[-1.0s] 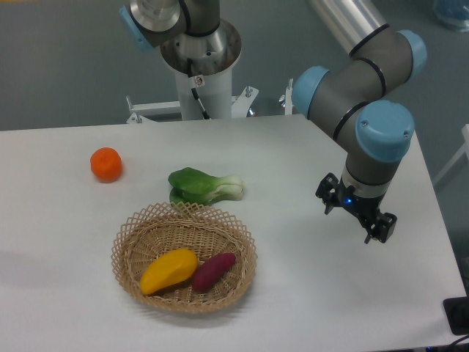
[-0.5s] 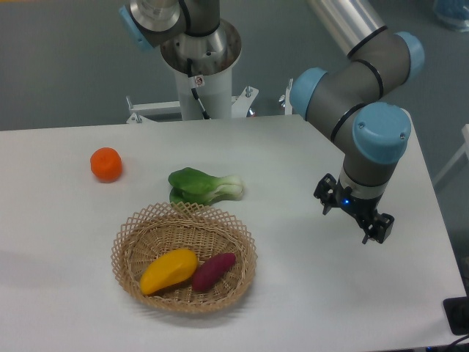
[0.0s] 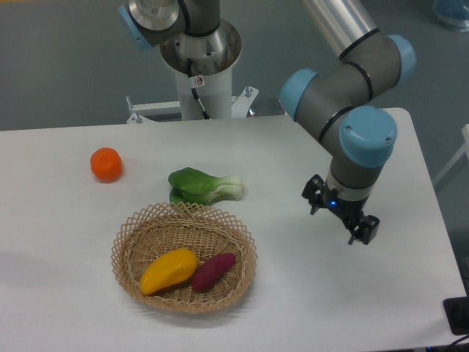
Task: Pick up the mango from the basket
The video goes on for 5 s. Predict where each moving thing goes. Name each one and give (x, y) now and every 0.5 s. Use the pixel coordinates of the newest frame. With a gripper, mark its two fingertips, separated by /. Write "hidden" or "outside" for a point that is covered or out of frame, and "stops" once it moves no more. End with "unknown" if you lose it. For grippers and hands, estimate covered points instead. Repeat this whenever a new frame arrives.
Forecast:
yellow mango: (169, 271) (169, 271) (169, 271) (169, 271) (169, 271) (169, 271) (169, 269) (168, 267) (166, 264) (190, 259) (252, 245)
gripper: (350, 237)/(315, 210) (314, 247)/(279, 220) (262, 254)/(227, 228) (216, 259)/(183, 232) (193, 269)/(163, 243) (182, 269)/(153, 242) (181, 279)/(151, 255) (179, 280)/(151, 257) (167, 274)/(152, 262) (189, 270)/(171, 258) (255, 256)/(235, 246)

